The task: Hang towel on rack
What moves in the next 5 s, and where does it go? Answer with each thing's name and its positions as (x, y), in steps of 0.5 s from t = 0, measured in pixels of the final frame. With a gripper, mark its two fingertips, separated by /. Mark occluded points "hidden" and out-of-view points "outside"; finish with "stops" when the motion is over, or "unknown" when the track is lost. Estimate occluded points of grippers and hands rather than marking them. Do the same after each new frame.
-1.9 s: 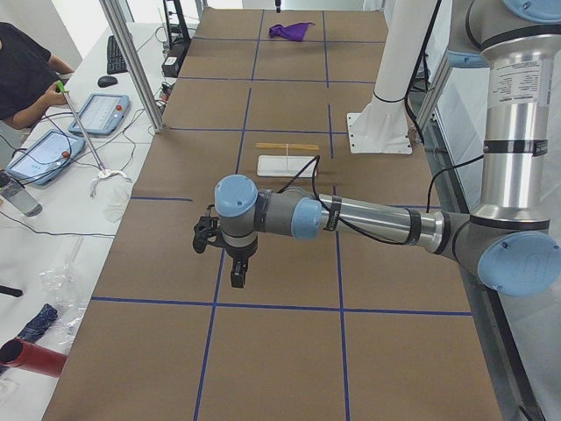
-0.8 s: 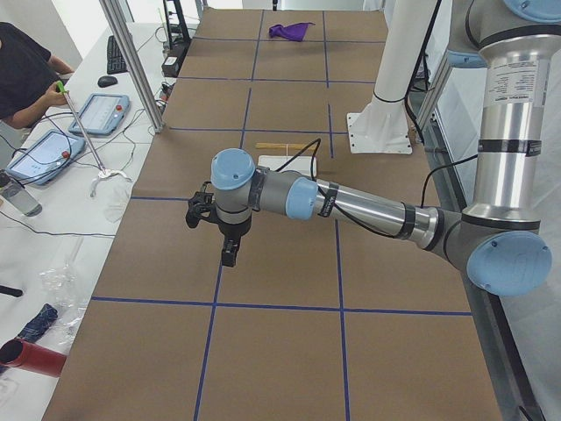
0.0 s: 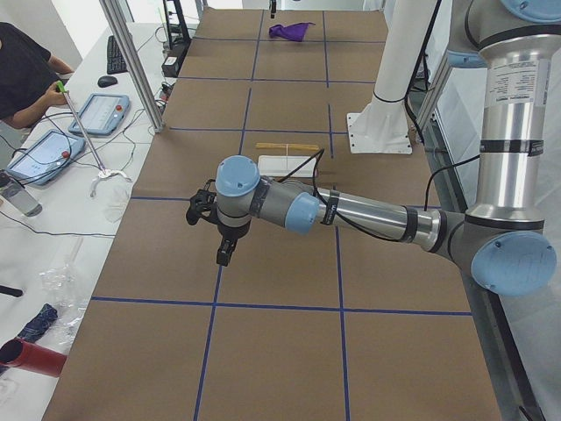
purple towel: (291, 32) (291, 32) (291, 32) (291, 32) (291, 32) (291, 32) (290, 32) (289, 31) (283, 30) (275, 29) (261, 34)
robot's left gripper: (226, 261)/(237, 233) (226, 260)/(237, 232) (226, 259)/(238, 231) (224, 257)/(237, 229) (224, 255)/(237, 228) (224, 255)/(237, 227) (224, 255)/(237, 228) (224, 255)/(237, 228) (224, 254)/(237, 227) (219, 246)/(230, 219) (219, 209)/(223, 182)
robot's right gripper: (273, 18)/(271, 9) (274, 25)/(272, 18) (280, 27)/(279, 20) (283, 25)/(283, 19) (283, 27)/(283, 21) (281, 26)/(281, 25) (277, 25)/(277, 25) (276, 25)/(276, 25) (272, 20)/(272, 20) (266, 9)/(266, 9) (260, 10)/(260, 10)

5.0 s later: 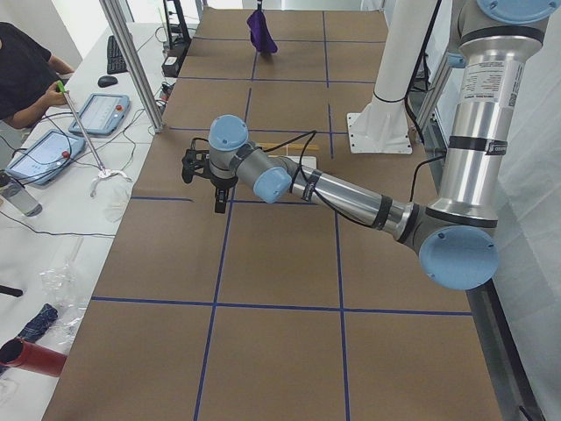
purple towel: (261, 34) (265, 54) (269, 73) (272, 93) (273, 95) (273, 97) (273, 98) (272, 98) (271, 98) (271, 100) (274, 105)
robot's left gripper: (219, 209)/(223, 182) (229, 160)/(224, 137) (238, 128)/(229, 107) (257, 106)/(242, 89) (270, 90)/(253, 76) (276, 82)/(259, 69) (279, 79)/(265, 68) (275, 76)/(271, 73) (273, 74)/(273, 73) (274, 76)/(273, 75) (279, 80)/(278, 79)
robot's right gripper: (260, 10)/(260, 10) (255, 20)/(255, 20) (262, 37)/(262, 37) (271, 53)/(271, 53) (273, 58)/(273, 58) (273, 59)/(273, 59) (273, 59)/(273, 59) (274, 59)/(274, 59) (273, 61)/(273, 61) (276, 55)/(275, 55) (272, 33)/(271, 35)

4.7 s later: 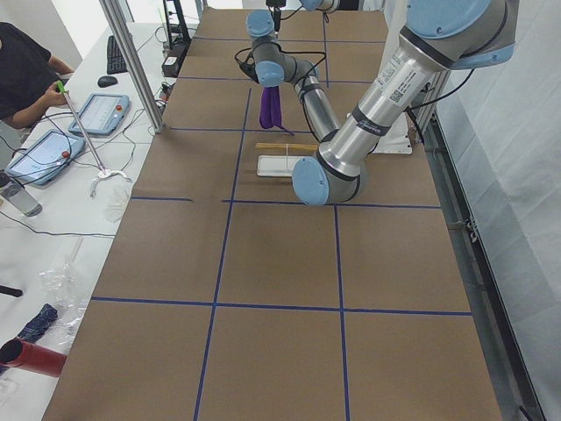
purple towel: (271, 100) (276, 109) (281, 119) (280, 130) (278, 137) (276, 139) (275, 145) (275, 154) stops
robot's left gripper: (274, 78)/(273, 77) (284, 84)/(284, 83) (291, 99)/(291, 98) (290, 115)/(290, 114) (280, 128)/(280, 127) (277, 142)/(277, 141) (275, 158)/(275, 152) (273, 170)/(273, 148) (254, 178)/(259, 155) (218, 211)/(229, 188) (194, 257)/(210, 232)
robot's right gripper: (275, 44)/(274, 45) (270, 31)/(270, 33) (269, 32)/(267, 33) (267, 34)/(266, 34) (266, 35)/(265, 35) (265, 35)/(264, 35) (265, 34)/(264, 34) (264, 32)/(263, 32) (256, 24)/(258, 22) (253, 18)/(253, 14) (253, 6)/outside

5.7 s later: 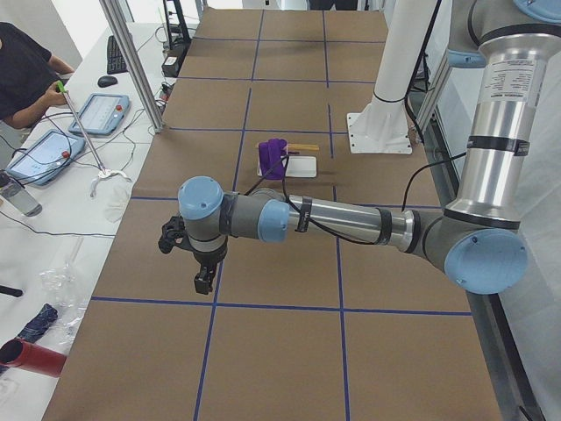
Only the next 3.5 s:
robot's left gripper: (209, 289)/(220, 259) (227, 302)/(236, 271) (228, 303)/(237, 271) (226, 295)/(236, 264) (226, 289)/(233, 258) (228, 289)/(235, 258) (221, 283)/(230, 253) (221, 278)/(230, 248)

